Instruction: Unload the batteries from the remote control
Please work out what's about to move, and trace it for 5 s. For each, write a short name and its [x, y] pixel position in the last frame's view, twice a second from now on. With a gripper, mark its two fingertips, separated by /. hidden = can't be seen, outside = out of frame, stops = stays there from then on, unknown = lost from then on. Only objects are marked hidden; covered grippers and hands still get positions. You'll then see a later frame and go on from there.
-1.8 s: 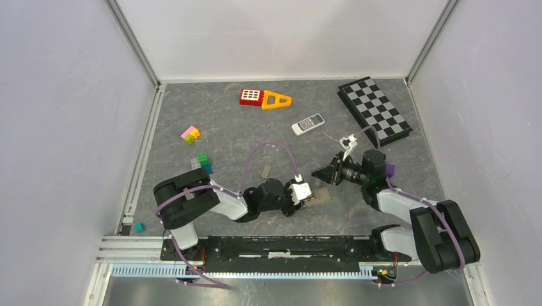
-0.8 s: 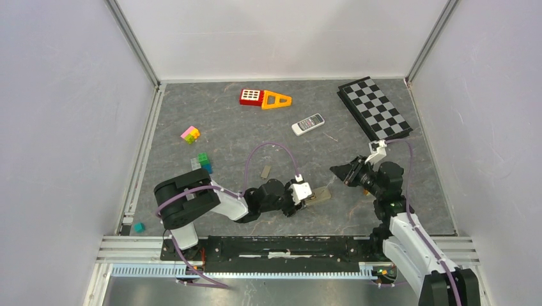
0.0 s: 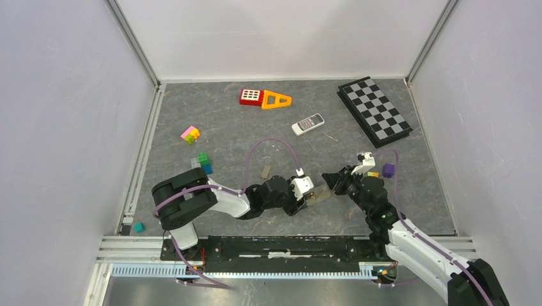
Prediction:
robot's right gripper: [324, 174]/[326, 173] [326, 169]/[328, 169] [324, 169]/[326, 169] [324, 171]/[326, 170] [322, 171]/[324, 171] [318, 173]/[319, 174] [329, 169]/[331, 169] [327, 168]/[330, 168] [323, 170]/[326, 170] [318, 177]/[321, 177] [316, 182]/[318, 182]

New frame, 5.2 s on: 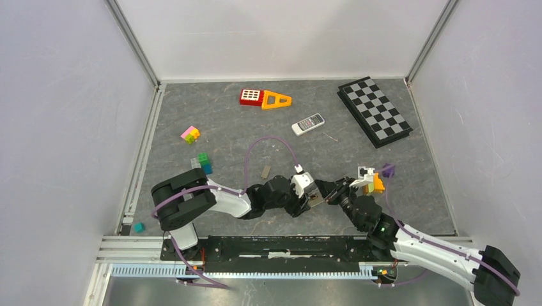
robot's left gripper: [304, 197]/[310, 207] [293, 195]/[305, 213] [281, 193]/[296, 209] [284, 196]/[301, 207] [286, 199]/[303, 206] [289, 194]/[305, 193] [290, 201]/[308, 204] [296, 202]/[315, 208] [293, 200]/[312, 206] [286, 193]/[307, 198] [286, 193]/[307, 198]
robot's right gripper: [316, 180]/[318, 180] [324, 178]/[326, 178] [325, 165]/[328, 165] [329, 168]/[331, 168] [324, 179]/[327, 178] [329, 174]/[332, 173] [324, 176]/[326, 175] [327, 164]/[329, 164] [325, 170]/[327, 170] [323, 173]/[325, 172] [321, 175]/[323, 174]

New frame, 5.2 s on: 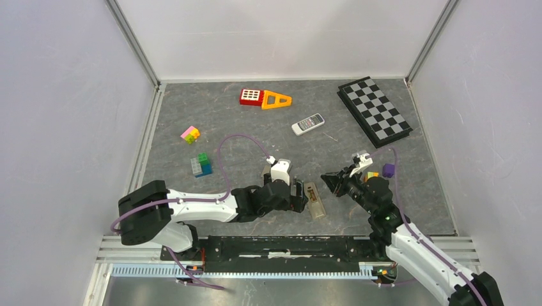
robot's left gripper: [286, 193]/[307, 198] [286, 193]/[307, 198] [288, 200]/[308, 206] [295, 202]/[315, 209] [303, 205]/[315, 211] [301, 207]/[310, 211] [301, 206]/[309, 210] [293, 206]/[306, 211] [301, 190]/[316, 203] [311, 195]/[319, 207] [310, 201]/[310, 201]
robot's right gripper: [322, 175]/[324, 174] [317, 175]/[319, 174] [319, 176]/[321, 175] [324, 173]/[326, 174] [320, 176]/[322, 176] [322, 179]/[324, 179] [323, 177]/[325, 178] [320, 178]/[323, 179] [317, 179]/[319, 179] [312, 179]/[314, 179] [307, 183]/[308, 182]

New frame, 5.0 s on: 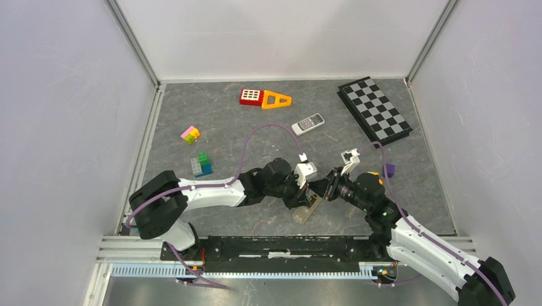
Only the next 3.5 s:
robot's left gripper: [309, 201]/[309, 201] [302, 200]/[302, 200] [293, 189]/[301, 208] [296, 200]/[309, 216] [294, 199]/[308, 211] [295, 201]/[309, 214] [298, 205]/[308, 215] [300, 207]/[309, 216]
robot's right gripper: [306, 184]/[308, 184] [304, 190]/[306, 189] [312, 185]/[314, 183] [323, 190]/[326, 190] [326, 191]/[328, 190] [327, 190]/[330, 190] [327, 194]/[330, 194] [328, 188]/[330, 189]

